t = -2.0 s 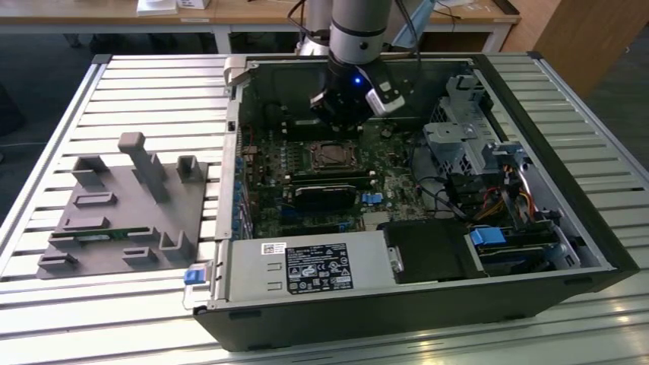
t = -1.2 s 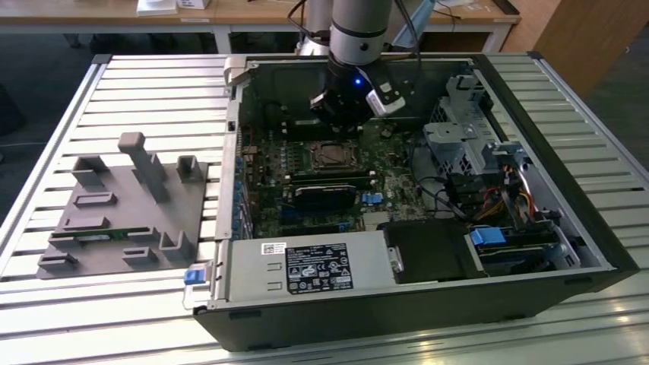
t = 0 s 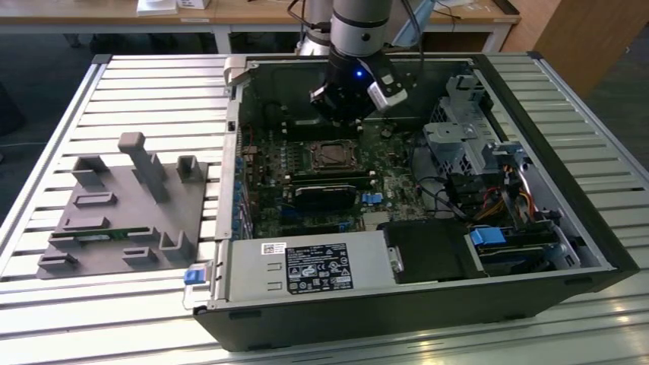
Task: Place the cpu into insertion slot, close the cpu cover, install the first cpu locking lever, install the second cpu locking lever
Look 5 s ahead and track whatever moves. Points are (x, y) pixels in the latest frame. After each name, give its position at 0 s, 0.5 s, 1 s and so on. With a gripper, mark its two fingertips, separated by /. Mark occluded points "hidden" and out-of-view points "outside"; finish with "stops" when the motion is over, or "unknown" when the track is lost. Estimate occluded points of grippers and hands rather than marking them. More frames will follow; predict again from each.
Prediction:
gripper: (345, 150)/(345, 150) (346, 151)/(345, 151) (346, 153)/(346, 153) (346, 154)/(346, 154) (346, 151)/(346, 151) (347, 154)/(347, 154) (348, 159)/(348, 159) (349, 163)/(349, 163) (350, 165)/(349, 165) stops

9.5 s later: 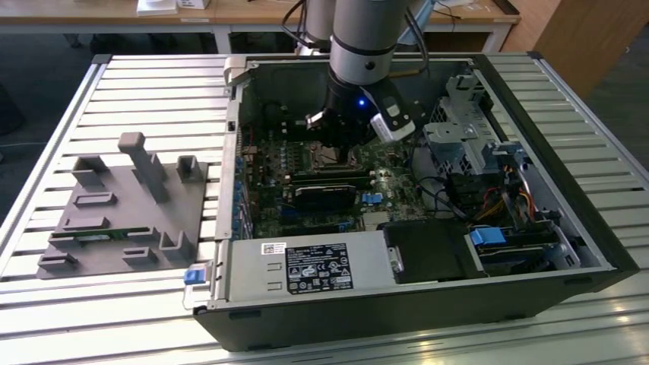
gripper: (347, 178)/(347, 178) (347, 178)/(346, 178) (341, 180)/(340, 180) (336, 182)/(335, 182) (335, 185)/(334, 185) (333, 186)/(333, 186) (331, 187)/(331, 187) (331, 186)/(330, 186) (329, 186)/(329, 186) stops

